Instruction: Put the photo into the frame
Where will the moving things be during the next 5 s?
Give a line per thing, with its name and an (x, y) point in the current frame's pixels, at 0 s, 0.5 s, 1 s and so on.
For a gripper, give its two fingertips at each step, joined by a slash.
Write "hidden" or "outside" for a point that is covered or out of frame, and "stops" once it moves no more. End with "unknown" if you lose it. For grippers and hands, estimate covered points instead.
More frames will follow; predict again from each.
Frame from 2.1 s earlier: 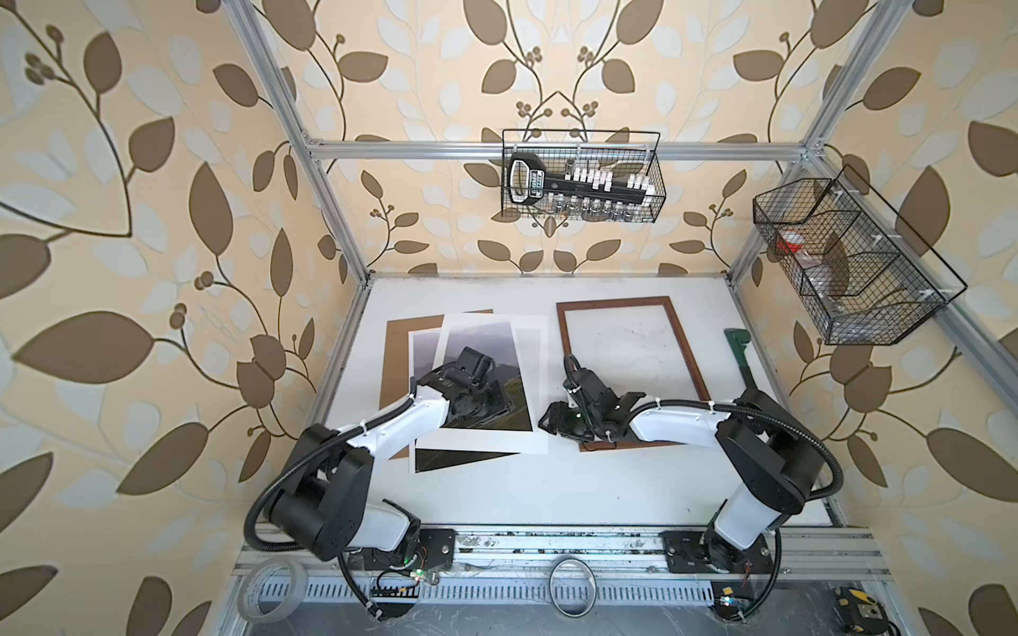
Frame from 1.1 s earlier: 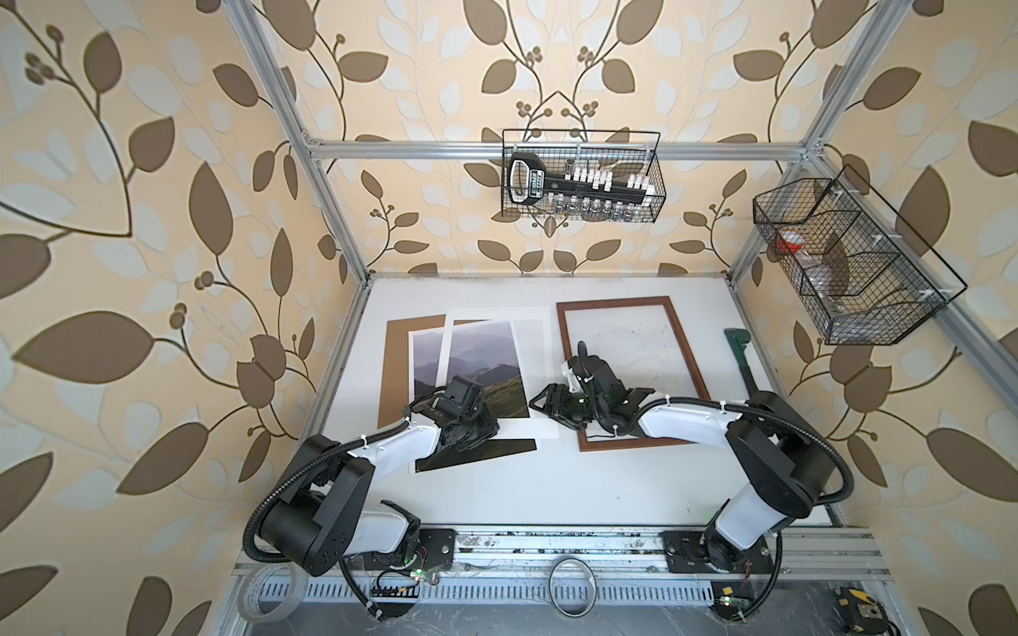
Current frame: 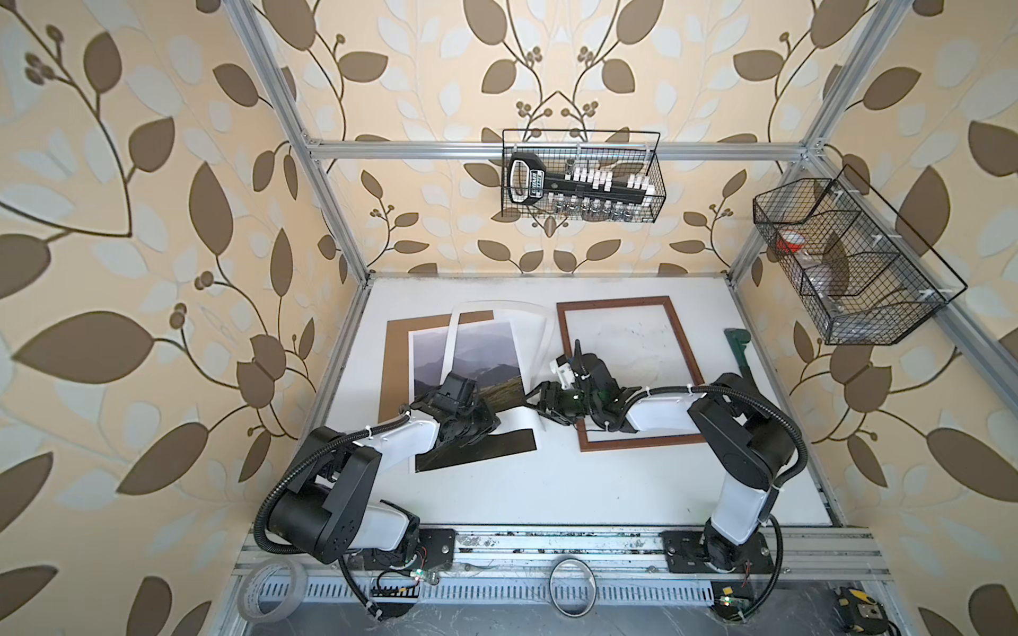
white mat board: (491, 361) (480, 364) (466, 365) (459, 375) (467, 373) (485, 369) (467, 373) (462, 372) (463, 370) (551, 346) (626, 336)
left gripper: (495, 428)/(501, 420) (495, 428)/(501, 420) (495, 428)/(501, 420) (495, 428)/(501, 420) (495, 428)/(501, 420) (495, 428)/(501, 420) (495, 428)/(501, 420) (495, 428)/(501, 420) (484, 435)/(491, 427) (483, 404)/(488, 395) (533, 398)/(538, 391)
right gripper: (525, 396)/(530, 407) (511, 394)/(515, 399) (505, 377)/(510, 382) (509, 370)/(519, 382) (516, 375)/(527, 393) (523, 386)/(533, 415) (518, 370)/(524, 382) (513, 361)/(519, 368) (515, 364)/(520, 371) (593, 353)/(598, 359) (657, 355)/(661, 363)

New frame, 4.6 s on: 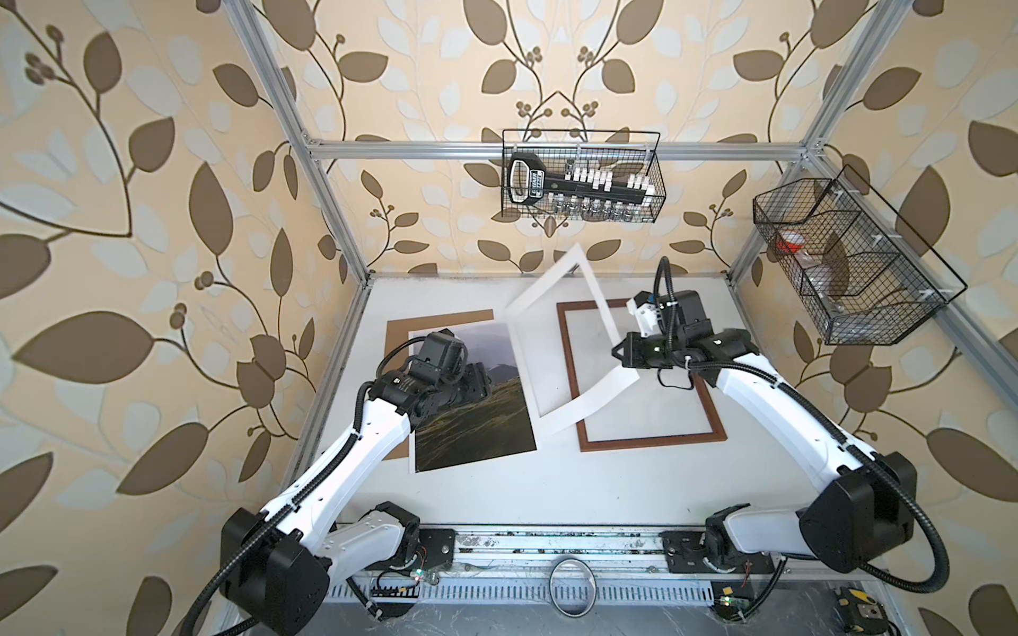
white mat board: (573, 340) (639, 335) (657, 336) (654, 327) (654, 306) (609, 318) (595, 313) (592, 383) stops
brown wooden picture frame: (630, 369) (630, 369) (630, 369) (627, 370) (619, 374) (600, 383) stops
left gripper: (484, 396)/(488, 386) (546, 399)/(551, 392) (576, 395)/(583, 390) (580, 403)/(588, 399) (567, 412)/(575, 408) (541, 413)/(549, 410) (499, 402)/(507, 397) (495, 397)/(503, 391) (509, 386)/(516, 381) stops
right gripper: (612, 350)/(617, 356) (668, 356)/(671, 364) (680, 360)/(684, 368) (678, 347)/(681, 355) (674, 319)/(678, 327) (625, 308)/(630, 313) (636, 315)/(639, 321) (633, 407)/(638, 412) stops

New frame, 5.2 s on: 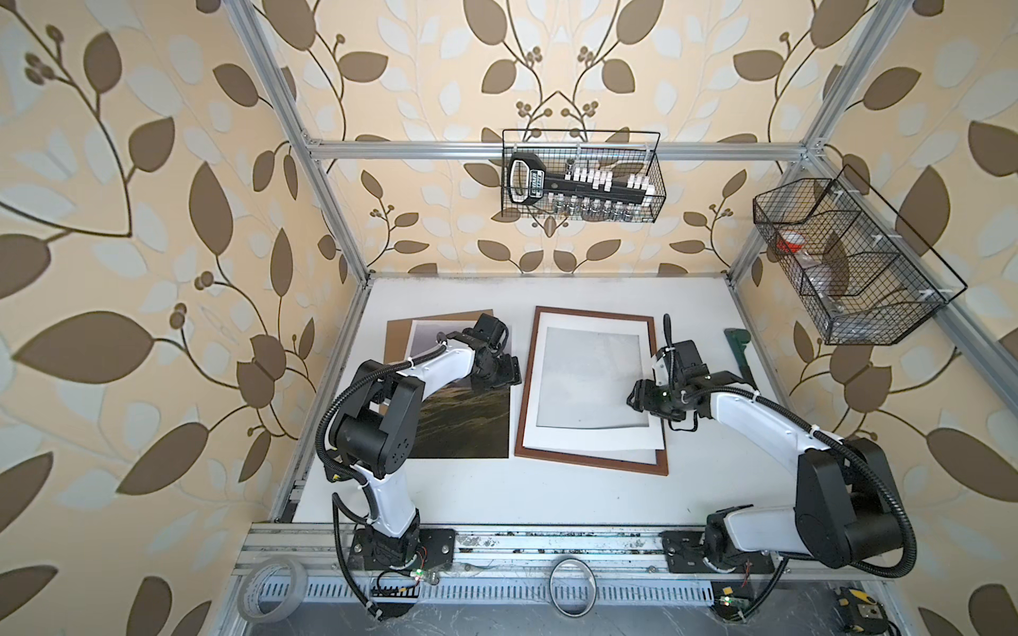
left gripper: (514, 383)/(520, 378) (521, 396)/(527, 391) (527, 408)/(533, 402) (526, 414)/(533, 409) (527, 424)/(533, 419) (529, 432)/(536, 428) (531, 437)/(538, 433) (532, 442)/(540, 438) (536, 442)/(544, 439) (538, 426)/(546, 422) (539, 388)/(546, 383)
right gripper: (627, 399)/(631, 407) (634, 411)/(638, 419) (639, 422)/(643, 430) (641, 428)/(645, 436) (640, 440)/(644, 447) (636, 447)/(641, 453) (634, 447)/(638, 453) (631, 447)/(636, 453) (637, 432)/(641, 440) (651, 397)/(653, 407) (651, 364)/(652, 374)

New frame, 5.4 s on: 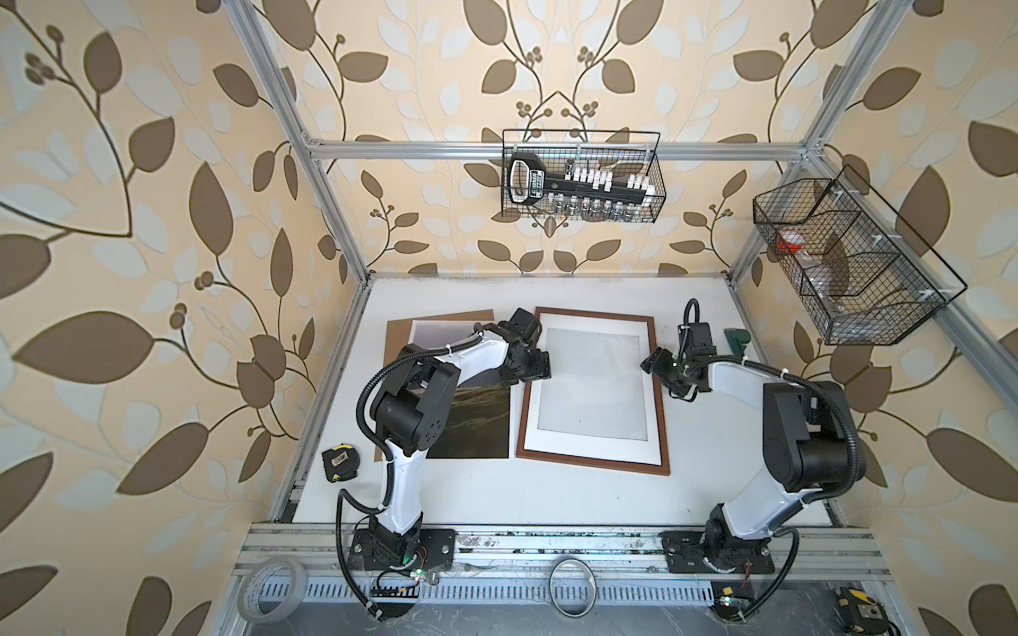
white mat board: (595, 386) (605, 385) (614, 384) stops
landscape photo: (455, 386) (455, 386) (455, 386) (455, 386) (455, 386) (455, 386) (458, 384) (458, 383) (457, 384) (456, 385) (506, 310)
brown wooden picture frame: (595, 386) (605, 385) (614, 384) stops
left gripper: (544, 378)/(550, 372) (528, 380)/(533, 372) (512, 381)/(515, 372) (494, 395)/(499, 386) (468, 428)/(474, 420) (469, 426)/(476, 418) (473, 423)/(480, 416) (474, 423)/(480, 415) (470, 426)/(476, 419) (464, 431)/(471, 423) (456, 381)/(459, 370)
right gripper: (641, 364)/(646, 370) (634, 365)/(638, 372) (627, 365)/(630, 373) (577, 387)/(580, 396) (509, 431)/(512, 439) (498, 431)/(503, 437) (491, 423)/(501, 433) (494, 409)/(502, 417) (502, 406)/(508, 415) (511, 407)/(514, 417) (532, 331)/(535, 339)

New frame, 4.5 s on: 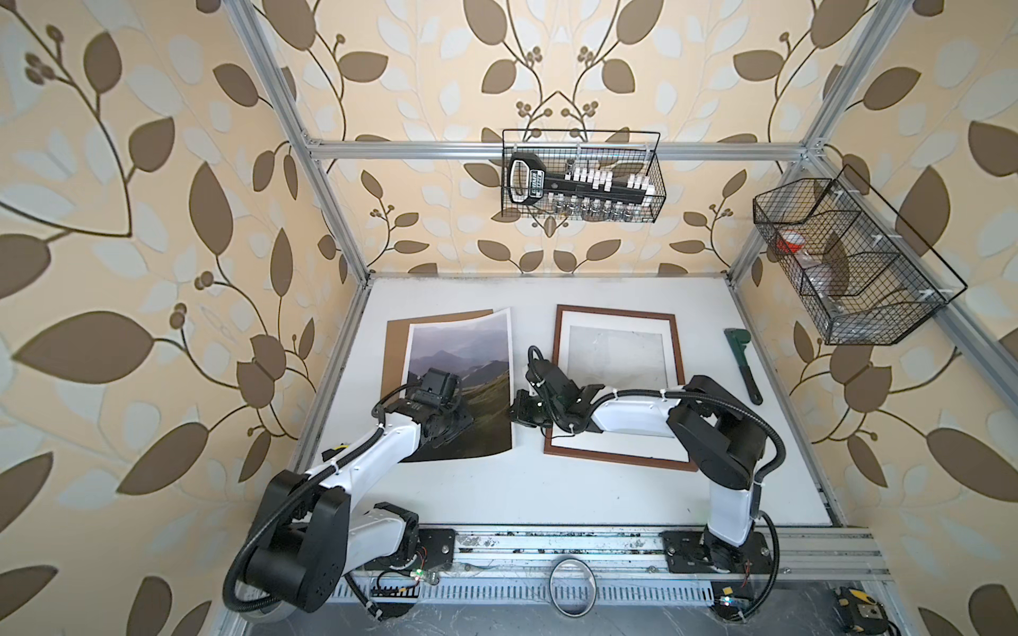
landscape photo: (456, 385) (506, 310) (513, 292) (558, 341) (547, 340) (537, 354) (511, 363) (488, 345) (502, 319) (536, 299) (550, 310)
left gripper: (464, 431)/(471, 423) (456, 381)/(459, 370) (463, 373)/(462, 351) (471, 379)/(484, 349) (474, 383)/(492, 346) (481, 364)/(495, 337) (483, 353)/(492, 341) (482, 341)/(486, 335) (493, 327)/(495, 322) (511, 316)/(512, 313) (514, 329)/(515, 326)
right gripper: (511, 407)/(514, 417) (532, 331)/(535, 339) (539, 321)/(542, 328) (526, 355)/(529, 361) (520, 354)/(523, 360) (496, 380)/(500, 387) (481, 400)/(484, 406) (493, 400)/(501, 412) (535, 368)/(549, 390) (585, 323)/(606, 355) (593, 329)/(622, 359)

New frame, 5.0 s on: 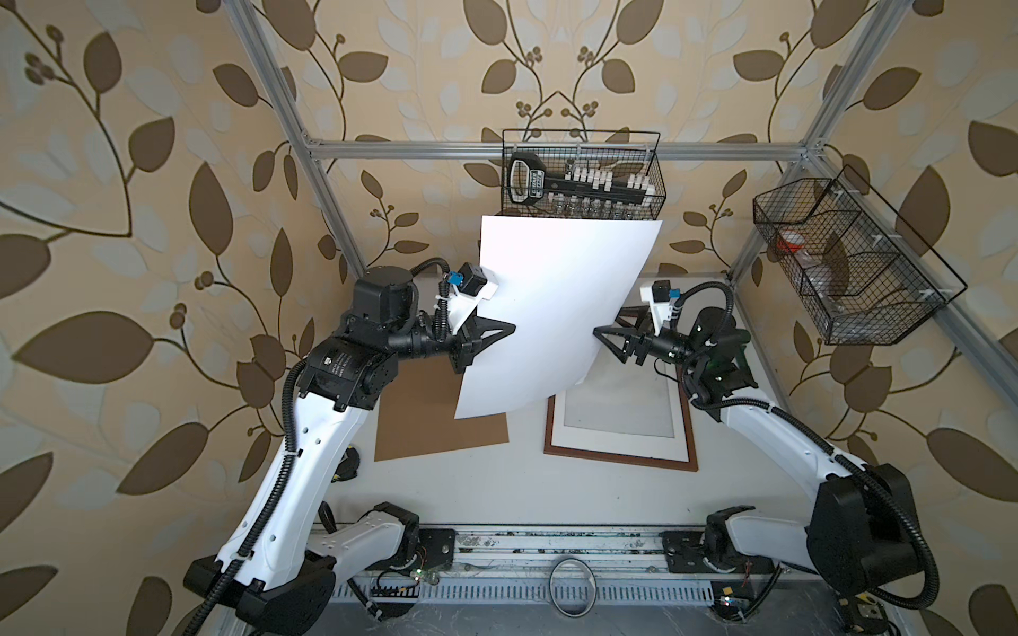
landscape photo: (550, 310) (550, 313) (554, 315) (561, 310) (589, 294) (616, 308) (608, 337) (599, 367) (621, 393) (623, 385) (619, 377)
left gripper: (514, 329)/(515, 326) (512, 331)/(514, 328) (509, 315)/(510, 312) (505, 306)/(506, 302) (492, 296)/(494, 290) (492, 316)/(494, 309) (498, 351)/(499, 343) (494, 351)/(497, 343) (497, 351)/(501, 345) (512, 358)/(516, 352) (514, 359)/(518, 353)
right gripper: (593, 329)/(622, 359) (595, 337)/(612, 351) (605, 326)/(609, 331) (610, 316)/(613, 321) (624, 290)/(627, 295) (631, 286)/(634, 292) (606, 305)/(609, 310) (625, 330)/(628, 336) (648, 356)/(651, 363) (647, 350)/(651, 358) (639, 336)/(643, 343)

